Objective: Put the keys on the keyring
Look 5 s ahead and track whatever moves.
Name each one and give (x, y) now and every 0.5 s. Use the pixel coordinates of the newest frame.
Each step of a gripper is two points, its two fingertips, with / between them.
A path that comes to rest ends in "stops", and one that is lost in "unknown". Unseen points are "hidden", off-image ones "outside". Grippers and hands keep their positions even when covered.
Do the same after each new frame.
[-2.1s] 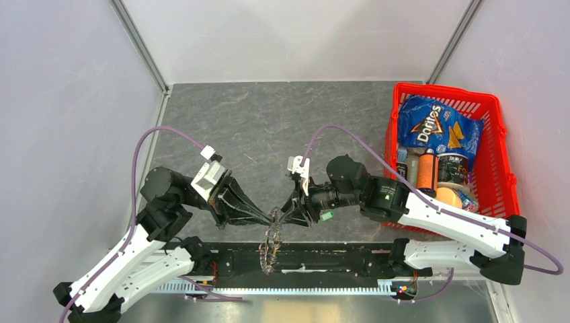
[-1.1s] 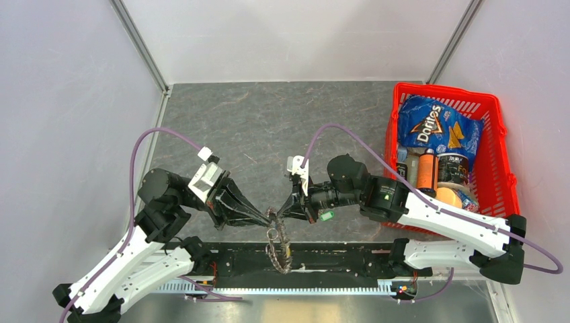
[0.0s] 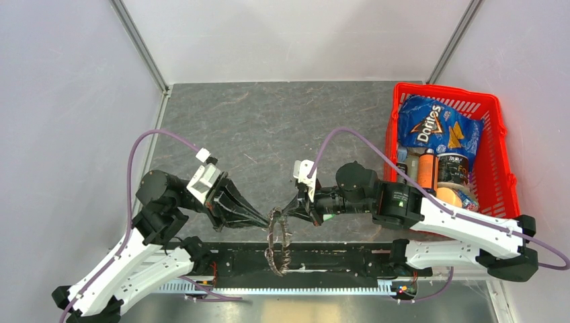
large metal keyring with keys: (278, 242) (269, 230) (286, 215) (287, 224) (294, 219) (286, 210) (279, 202) (274, 208) (276, 210) (280, 210) (281, 211)
robot's left gripper: (269, 222)/(269, 222) (259, 214)/(259, 214) (235, 187)/(237, 190) (216, 177)/(221, 181) (251, 199)/(253, 205) (257, 206)/(258, 212) (263, 195)/(264, 198) (266, 187)/(267, 190) (270, 188)/(270, 191) (272, 191)/(272, 195) (273, 192)/(273, 195)
robot's right gripper: (282, 212)/(282, 212) (290, 205)/(290, 205) (297, 208)/(297, 208) (302, 214)/(302, 214) (298, 207)/(298, 207) (288, 200)/(288, 200) (284, 187)/(284, 187) (283, 191)/(283, 191) (286, 202)/(286, 202) (283, 197)/(283, 197) (282, 193)/(282, 193)

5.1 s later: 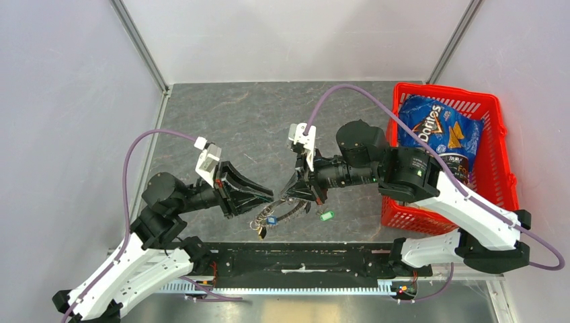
large metal keyring with keys: (281, 211) (281, 211) (276, 210) (276, 214) (274, 217) (273, 212) (265, 212) (263, 213) (266, 213) (267, 215) (262, 215)
robot's left gripper: (273, 193)/(273, 196) (276, 193)/(276, 196) (277, 194)/(277, 198) (278, 198)/(278, 198) (274, 201)/(274, 201) (273, 198)/(273, 198) (272, 195)/(272, 195) (268, 194)/(268, 194) (263, 197)/(263, 197) stops
robot's right gripper: (282, 193)/(282, 193) (281, 193)/(281, 193) (278, 192)/(278, 192) (277, 192)/(277, 192) (279, 196)/(280, 190) (287, 203)/(288, 190) (274, 206)/(276, 194) (272, 206)/(275, 195) (278, 203)/(280, 193) (284, 198)/(286, 187) (277, 199)/(279, 192)

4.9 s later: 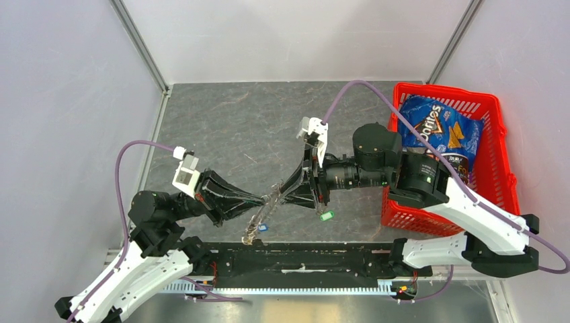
large metal keyring with keys: (262, 215) (260, 215) (259, 216) (260, 220) (259, 220) (258, 220) (260, 221) (262, 213) (270, 189) (271, 197) (269, 204)
robot's left gripper: (264, 199)/(264, 199) (263, 201)/(263, 201) (262, 201)/(262, 201) (262, 202)/(262, 202) (260, 202)/(260, 202) (260, 202)/(260, 202) (260, 204)/(260, 204) (257, 201)/(257, 201) (247, 202)/(245, 216) (258, 196)/(256, 212) (255, 185)/(255, 200)
robot's right gripper: (278, 199)/(280, 190) (275, 202)/(276, 195) (273, 201)/(274, 194) (272, 202)/(273, 196) (270, 200)/(271, 196) (267, 198)/(267, 197) (268, 196)/(268, 196) (270, 191)/(270, 191) (270, 177)/(270, 177) stops

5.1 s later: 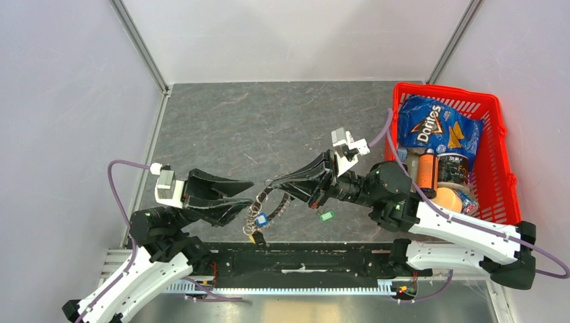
large metal keyring with keys: (268, 205) (265, 196) (263, 197) (261, 199) (260, 201) (261, 209) (259, 221) (259, 221) (265, 222) stops
robot's left gripper: (252, 183)/(252, 198) (250, 180)/(249, 194) (252, 177)/(252, 190) (252, 180)/(251, 188) (255, 183)/(255, 183) (259, 190)/(259, 190) (262, 200)/(262, 200) (268, 203)/(268, 203) stops
robot's right gripper: (272, 181)/(272, 181) (266, 180)/(266, 180) (261, 182)/(261, 182) (258, 182)/(258, 182) (258, 181)/(258, 181) (269, 186)/(270, 177) (274, 204)/(274, 191) (273, 215)/(273, 204) (275, 209)/(276, 197) (273, 208)/(274, 199) (270, 209)/(271, 202)

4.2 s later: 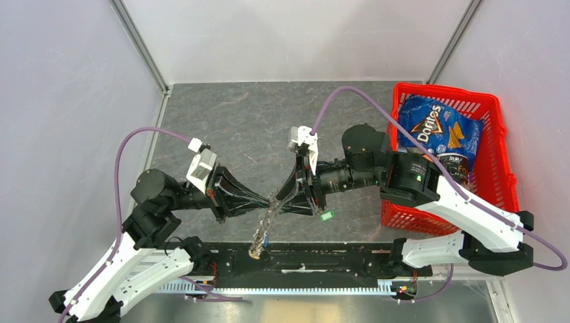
large metal keyring with keys: (265, 225) (266, 225) (267, 224) (268, 223) (274, 219) (274, 218) (267, 210) stops
robot's left gripper: (270, 202)/(270, 202) (270, 201)/(270, 201) (270, 200)/(270, 200) (270, 200)/(270, 200) (253, 195)/(252, 208) (263, 191)/(262, 201) (263, 189)/(262, 198) (263, 190)/(262, 197) (262, 188)/(261, 194) stops
robot's right gripper: (275, 209)/(276, 197) (272, 208)/(272, 199) (270, 209)/(270, 204) (270, 206)/(270, 206) (274, 205)/(274, 205) (272, 199)/(272, 199) (267, 196)/(267, 196) (266, 191)/(266, 191) stops

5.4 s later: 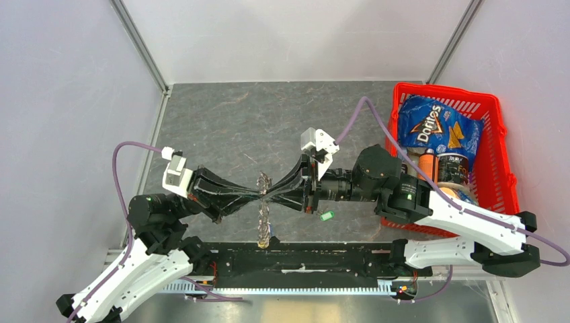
large metal keyring with keys: (264, 211) (268, 241) (273, 263) (275, 269) stops
robot's left gripper: (261, 193)/(261, 193) (262, 206)/(262, 206) (265, 207)/(265, 207) (263, 205)/(262, 207) (255, 204)/(256, 214) (237, 215)/(239, 226) stops
robot's right gripper: (262, 196)/(263, 193) (283, 204)/(284, 186) (282, 211)/(285, 194) (285, 231)/(291, 215) (291, 270)/(295, 253) (284, 289)/(280, 267) (279, 292)/(274, 272) (280, 293)/(276, 276) (282, 295)/(279, 281) (280, 292)/(277, 282) (279, 292)/(278, 287)

